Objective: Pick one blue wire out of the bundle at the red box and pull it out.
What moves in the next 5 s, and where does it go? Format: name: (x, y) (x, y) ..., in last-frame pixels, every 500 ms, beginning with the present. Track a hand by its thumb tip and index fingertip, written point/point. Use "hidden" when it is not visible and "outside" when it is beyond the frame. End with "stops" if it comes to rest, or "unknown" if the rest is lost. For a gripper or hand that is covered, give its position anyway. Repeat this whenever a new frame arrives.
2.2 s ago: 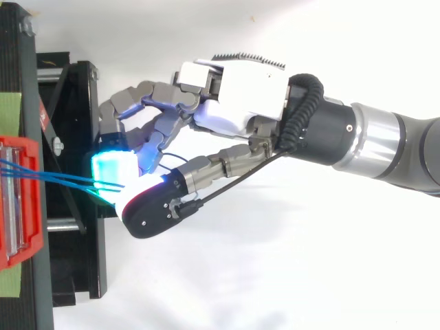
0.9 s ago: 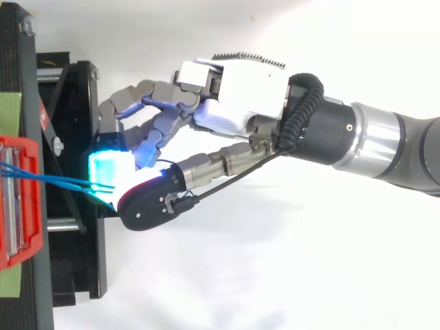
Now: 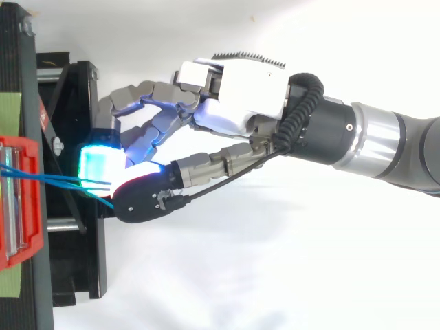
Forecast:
blue wire: (98, 181) (99, 185) (100, 201) (101, 211) (102, 211) (103, 212) (102, 214) (102, 217) (103, 205) stops
blue wire: (98, 189) (99, 190) (100, 208) (101, 219) (102, 218) (103, 218) (102, 220) (102, 221) (103, 216) stops
blue wire: (96, 197) (98, 199) (98, 218) (99, 230) (100, 230) (100, 229) (100, 227) stops
robot hand: (113, 204)/(101, 197) (126, 221)/(104, 199) (129, 242)/(110, 221) (131, 253)/(115, 234) (132, 251)/(118, 234) (133, 251)/(119, 233) (134, 253)/(116, 231) (136, 256)/(114, 230) (126, 240)/(114, 229) (131, 246)/(115, 232) (131, 246)/(116, 231)

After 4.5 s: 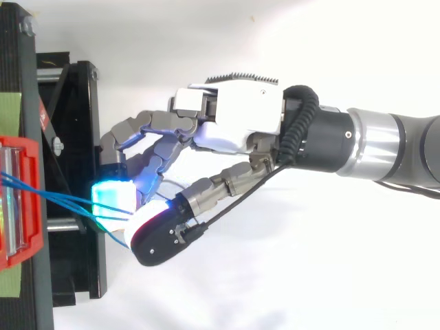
blue wire: (103, 206) (103, 204) (103, 203) (103, 202) (103, 203) (103, 204) (103, 218) stops
robot hand: (131, 246)/(115, 232) (131, 246)/(116, 231) (131, 246)/(117, 231) (131, 245)/(118, 231) (129, 236)/(117, 232) (127, 238)/(118, 232) (141, 258)/(117, 232) (132, 245)/(121, 231) (129, 236)/(117, 227) (127, 231)/(115, 226) (128, 236)/(117, 228)

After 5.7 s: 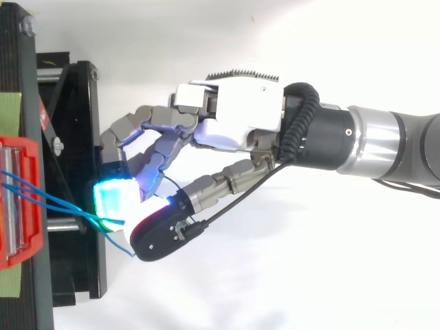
blue wire: (106, 219) (107, 218) (112, 216) (120, 215) (120, 216) (121, 214) (120, 212) (119, 209) (117, 207) (117, 205) (117, 201)
blue wire: (106, 220) (107, 219) (111, 218) (117, 218) (117, 218) (118, 216) (118, 213) (116, 210) (114, 208) (114, 206) (114, 202)
blue wire: (103, 232) (103, 234) (107, 232) (113, 226) (114, 225) (115, 225) (115, 225) (113, 223) (112, 220) stops
robot hand: (129, 242)/(119, 231) (127, 241)/(118, 229) (127, 238)/(120, 225) (129, 237)/(122, 222) (134, 243)/(124, 223) (138, 249)/(127, 223) (135, 243)/(127, 221) (132, 238)/(125, 218) (130, 233)/(123, 216) (128, 230)/(122, 215) (126, 228)/(122, 212)

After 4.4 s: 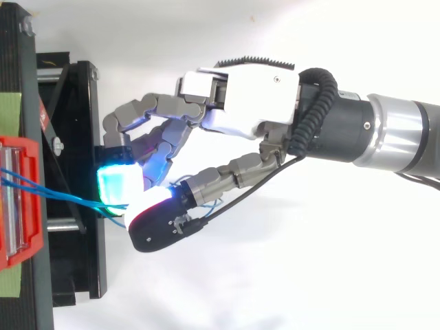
robot hand: (129, 230)/(122, 216) (126, 227)/(122, 211) (126, 231)/(122, 214) (123, 231)/(120, 216) (123, 233)/(121, 218) (125, 235)/(126, 218) (126, 233)/(130, 217) (124, 229)/(130, 217) (121, 226)/(127, 218) (124, 231)/(126, 221) (125, 233)/(125, 220)

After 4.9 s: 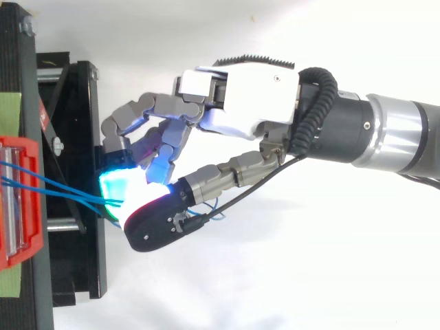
blue wire: (115, 205) (114, 209) (113, 212) stops
robot hand: (124, 230)/(125, 220) (131, 243)/(122, 219) (134, 249)/(119, 219) (131, 245)/(118, 219) (129, 240)/(120, 219) (127, 238)/(122, 219) (126, 237)/(124, 218) (125, 235)/(123, 216) (124, 231)/(123, 212) (123, 229)/(122, 211) (122, 228)/(110, 214)

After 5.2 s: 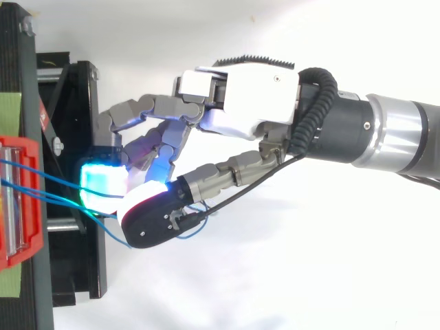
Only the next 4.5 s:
blue wire: (113, 216) (113, 215) (113, 214) (113, 214) (113, 214) (111, 211) (110, 208) stops
blue wire: (111, 234) (113, 223) (114, 219) (114, 219) (114, 219) (114, 219) stops
robot hand: (122, 227)/(102, 215) (123, 232)/(120, 215) (123, 233)/(126, 215) (121, 229)/(127, 215) (118, 224)/(127, 215) (119, 229)/(123, 216) (120, 233)/(120, 217) (120, 237)/(116, 219) (117, 227)/(114, 219) (113, 218)/(112, 219)

